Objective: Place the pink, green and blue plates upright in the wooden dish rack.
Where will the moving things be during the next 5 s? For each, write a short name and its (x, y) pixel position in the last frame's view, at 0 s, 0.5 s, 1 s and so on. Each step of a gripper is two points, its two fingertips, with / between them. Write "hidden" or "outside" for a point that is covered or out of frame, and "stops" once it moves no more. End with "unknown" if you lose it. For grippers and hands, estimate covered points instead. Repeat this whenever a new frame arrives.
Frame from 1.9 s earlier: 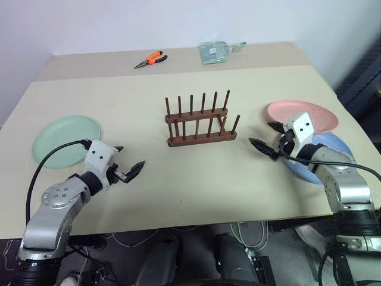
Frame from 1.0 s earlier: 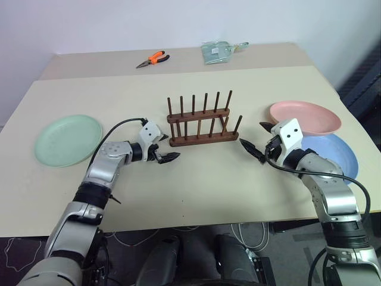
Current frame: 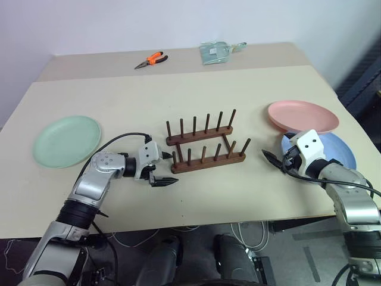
wooden dish rack: (206, 147) (208, 147) (202, 130) stops
pink plate: (303, 117) (303, 117) (300, 119) (300, 119) (312, 108) (283, 45) (237, 86) (240, 101) (241, 105) (242, 101) (241, 98)
left gripper: (173, 156)/(179, 180) (178, 188)/(180, 194) (177, 153)/(181, 156) (170, 151)/(174, 154) (197, 153)/(201, 158) (186, 148)/(190, 151) (183, 149)/(188, 153) (183, 151)/(188, 154) (184, 152)/(189, 156) (185, 153)/(190, 157) (185, 155)/(190, 159)
right gripper: (261, 150)/(283, 134) (241, 179)/(243, 176) (233, 148)/(236, 147) (266, 142)/(275, 129) (297, 136)/(301, 129) (263, 83)/(271, 80) (233, 109)/(246, 105) (233, 113)/(246, 104) (234, 113)/(246, 102) (237, 112)/(248, 101) (244, 114)/(255, 101)

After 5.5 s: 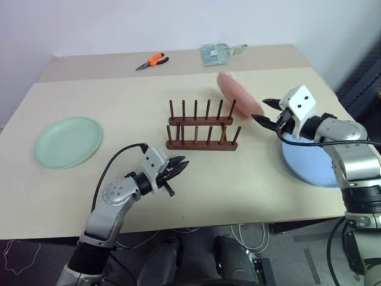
pink plate: (240, 95) (240, 95) (240, 95) (238, 95) (247, 79) (259, 59) (247, 63) (238, 85) (234, 104) (236, 107) (237, 108)
left gripper: (185, 157)/(190, 161) (185, 157)/(189, 161) (186, 157)/(190, 161) (188, 158)/(192, 162) (187, 159)/(191, 163) (185, 159)/(190, 163) (178, 156)/(183, 160) (178, 156)/(182, 160) (168, 151)/(183, 163) (80, 156)/(87, 167) (45, 161)/(47, 169)
right gripper: (251, 115)/(262, 101) (248, 118)/(258, 104) (251, 109)/(261, 94) (250, 106)/(258, 90) (252, 97)/(261, 86) (256, 87)/(265, 81) (245, 90)/(256, 86) (238, 104)/(250, 101) (249, 106)/(261, 94) (213, 132)/(220, 104) (186, 151)/(192, 116)

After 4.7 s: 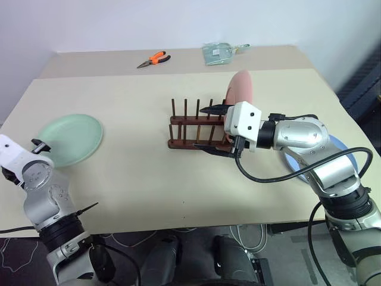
pink plate: (238, 107) (237, 108) (233, 108) (231, 107) (230, 107) (232, 107) (232, 107) (233, 107) (238, 108) (233, 107) (233, 107)
green plate: (68, 141) (64, 141) (129, 77) (154, 72) (169, 72) (190, 74) (196, 92) (203, 106) (208, 107) (202, 106) (202, 106)
blue plate: (321, 159) (319, 159) (316, 156) (313, 155) (312, 155) (316, 156) (316, 156) (317, 157) (321, 158) (317, 151) (308, 112)
left gripper: (37, 160)/(39, 169) (51, 162)/(52, 169) (96, 89)/(93, 93) (93, 53)/(84, 61) (84, 49)/(75, 60) (124, 132)/(139, 135) (139, 134)/(153, 139) (152, 137)/(166, 143) (164, 138)/(177, 146) (180, 140)/(193, 150) (174, 141)/(187, 150)
right gripper: (193, 145)/(199, 110) (182, 154)/(188, 120) (176, 139)/(180, 104) (171, 123)/(175, 105) (174, 107)/(181, 106) (186, 97)/(201, 95) (187, 95)/(206, 87) (203, 89)/(228, 76) (268, 92)/(297, 75) (271, 159)/(288, 152) (287, 112)/(294, 109)

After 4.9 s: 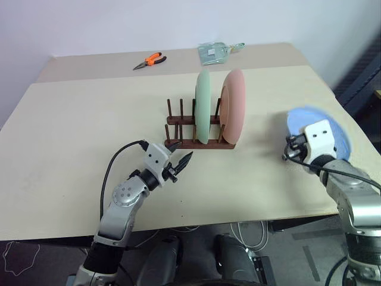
pink plate: (233, 107) (233, 107) (226, 105) (226, 105) (226, 105) (226, 105) (231, 105) (232, 105) (246, 102) (247, 111) (247, 111)
green plate: (202, 106) (202, 106) (196, 107) (196, 107) (196, 107) (196, 107) (211, 110) (213, 110) (217, 107) (218, 110) (218, 110)
blue plate: (318, 138) (264, 9) (164, 51) (166, 81) (170, 87) (174, 98) (179, 107) (179, 106) (183, 101) (184, 98) (183, 73)
left gripper: (181, 142)/(193, 151) (146, 139)/(160, 146) (124, 144)/(138, 148) (134, 146)/(148, 151) (139, 146)/(153, 151) (142, 146)/(155, 151) stops
right gripper: (288, 140)/(295, 136) (285, 0)/(293, 0) (161, 14)/(168, 16) (158, 47)/(164, 47) (159, 44)/(166, 43) (153, 42)/(162, 43) (164, 68)/(169, 67) (164, 90)/(170, 88) (176, 91)/(182, 89) (177, 85)/(183, 83) (177, 57)/(184, 55)

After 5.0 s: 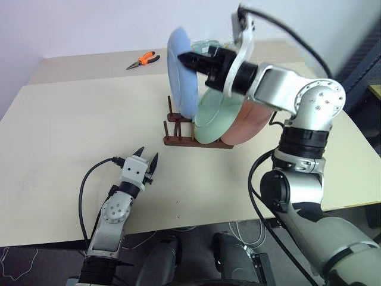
green plate: (218, 110) (218, 110) (218, 110) (218, 110) (218, 110) (220, 110) (223, 110) (218, 108) (208, 104) (206, 106) (204, 107)
blue plate: (183, 73) (174, 76) (180, 87) (179, 95) (174, 102) stops
left gripper: (144, 147)/(158, 152) (144, 147)/(158, 152) (144, 147)/(158, 152) (145, 147)/(159, 152) (146, 147)/(159, 152) (159, 146)/(172, 153) (180, 145)/(192, 156) (184, 145)/(195, 156) (182, 146)/(194, 157) stops
right gripper: (177, 57)/(184, 55) (172, 46)/(179, 46) (179, 57)/(185, 56) (178, 54)/(184, 52) (175, 39)/(182, 35) (199, 66)/(205, 63) (237, 112)/(240, 109) (266, 99)/(269, 96) (314, 62)/(316, 58) (272, 89)/(274, 86) (259, 96)/(261, 93)

